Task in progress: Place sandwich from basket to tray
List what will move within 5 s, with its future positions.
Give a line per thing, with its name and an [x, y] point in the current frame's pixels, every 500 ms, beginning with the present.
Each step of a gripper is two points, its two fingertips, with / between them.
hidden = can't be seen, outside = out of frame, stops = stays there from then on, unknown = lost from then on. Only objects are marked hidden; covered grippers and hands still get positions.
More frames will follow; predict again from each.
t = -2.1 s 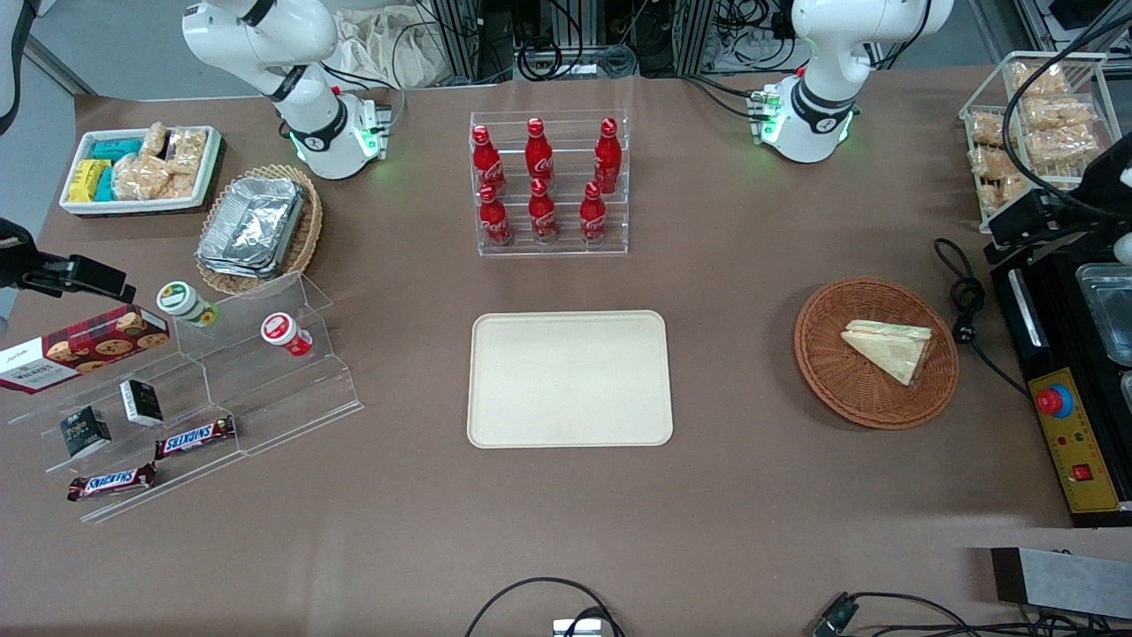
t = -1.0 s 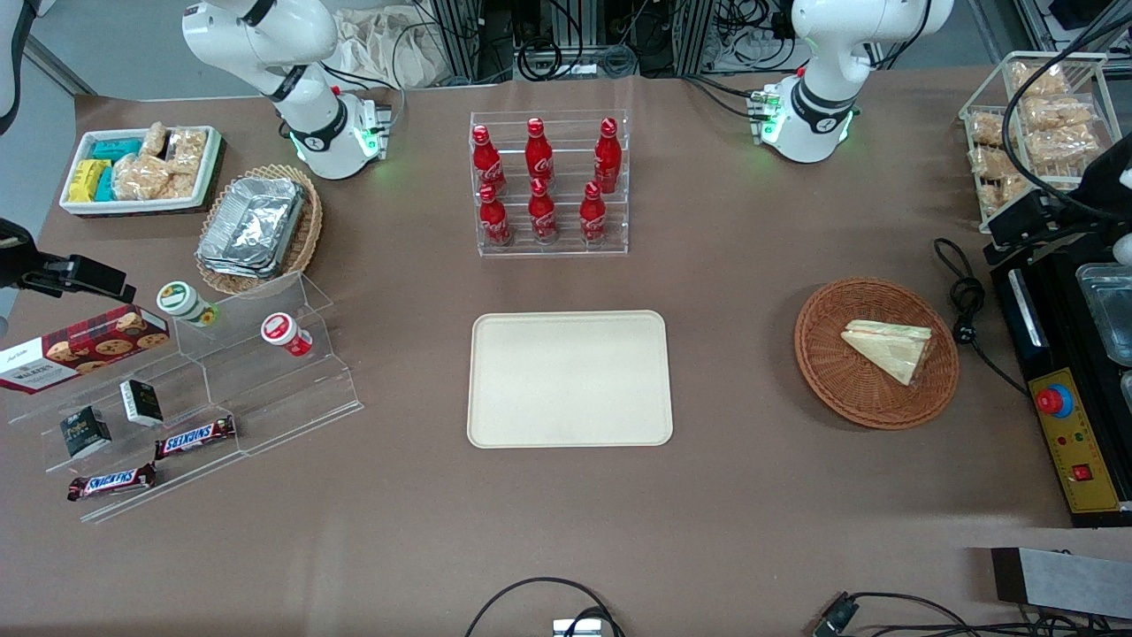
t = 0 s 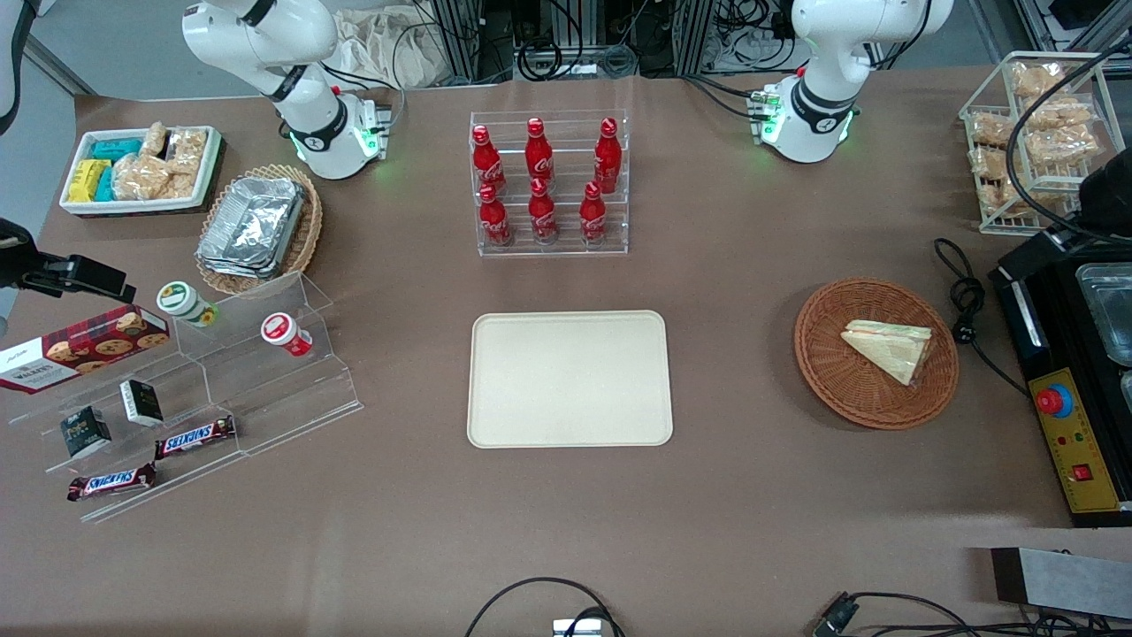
right gripper: [992, 271]/[999, 288] [1019, 297]/[1026, 314] [983, 315]/[990, 331] [949, 327]/[956, 343] [927, 333]/[933, 349] [921, 334]/[927, 350] [915, 335]/[921, 351] [907, 340]/[914, 356] [904, 344]/[911, 360] [907, 335]/[915, 351] [910, 337]/[918, 352]

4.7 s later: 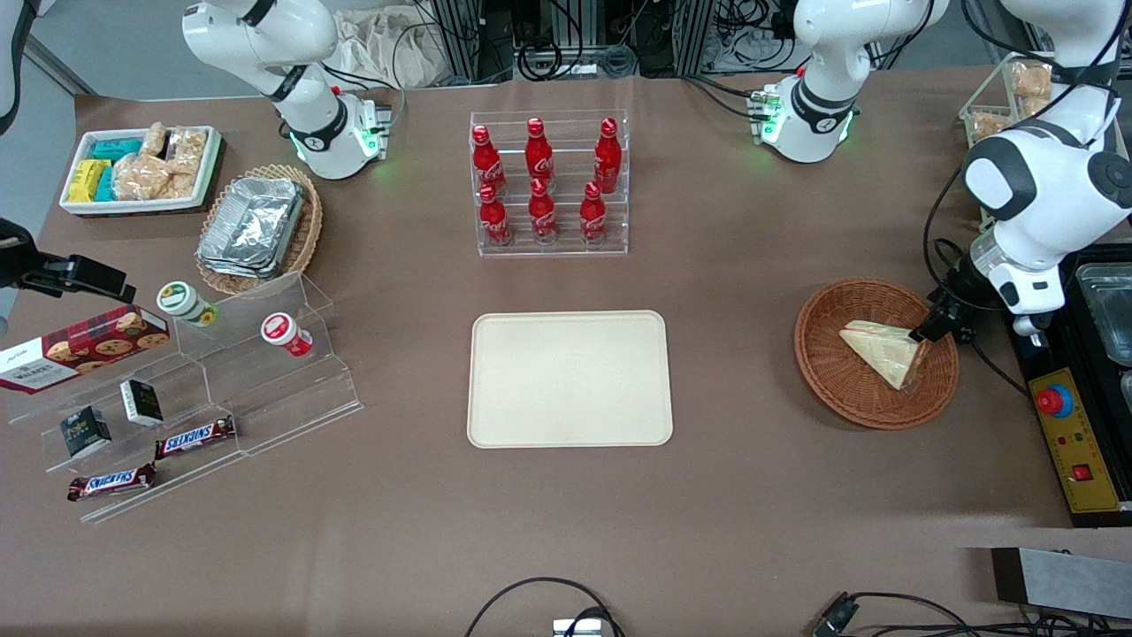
wrapped triangular sandwich: [886, 350] [886, 350] [886, 350] [885, 350] [879, 352] [887, 346] [896, 336] [876, 320] [798, 322] [712, 343] [662, 359]
right gripper: [909, 331]/[918, 347] [911, 342]/[918, 356] [909, 355]/[918, 369] [900, 360]/[910, 374] [890, 357]/[904, 370] [897, 345]/[911, 357] [904, 329]/[918, 342] [871, 303]/[886, 318] [781, 300]/[798, 315] [690, 321]/[710, 333] [641, 339]/[663, 349]

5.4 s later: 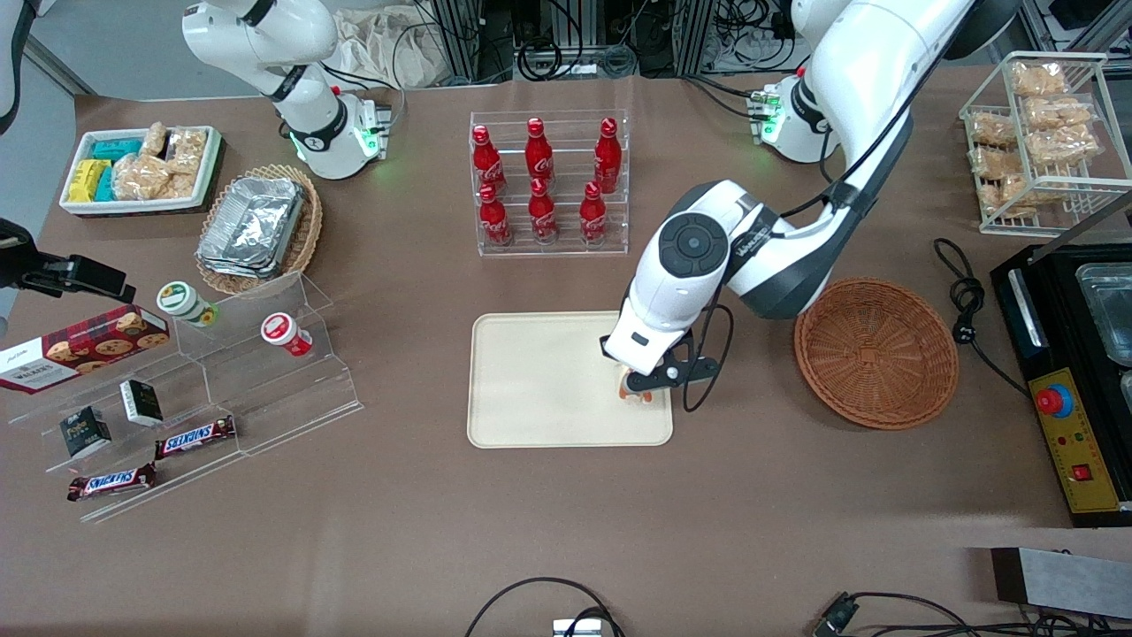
right gripper: [615, 350]/[639, 359] [608, 354]/[633, 363] [608, 359]/[633, 367] [608, 361]/[633, 370] [607, 361]/[635, 371] [605, 361]/[639, 372] [605, 361]/[639, 372] [605, 358]/[639, 369] [617, 355]/[649, 366] [730, 366]/[752, 382] [876, 372]/[890, 390]

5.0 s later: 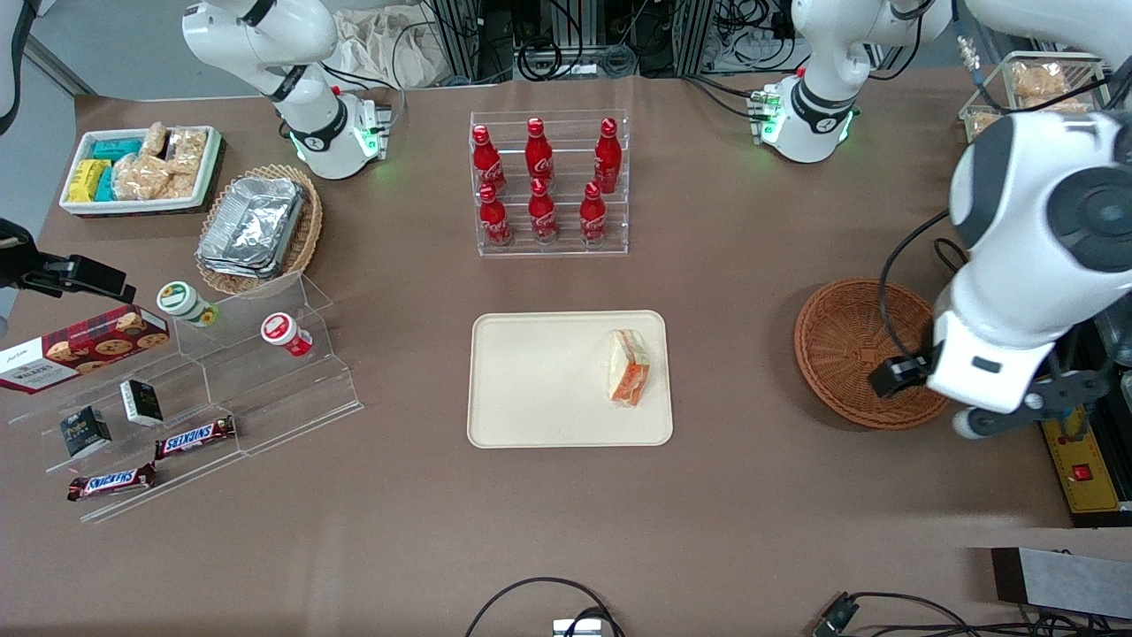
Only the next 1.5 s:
right gripper: [872, 375]/[886, 393] [947, 313]/[959, 333] [985, 248]/[994, 267] [971, 225]/[980, 248]

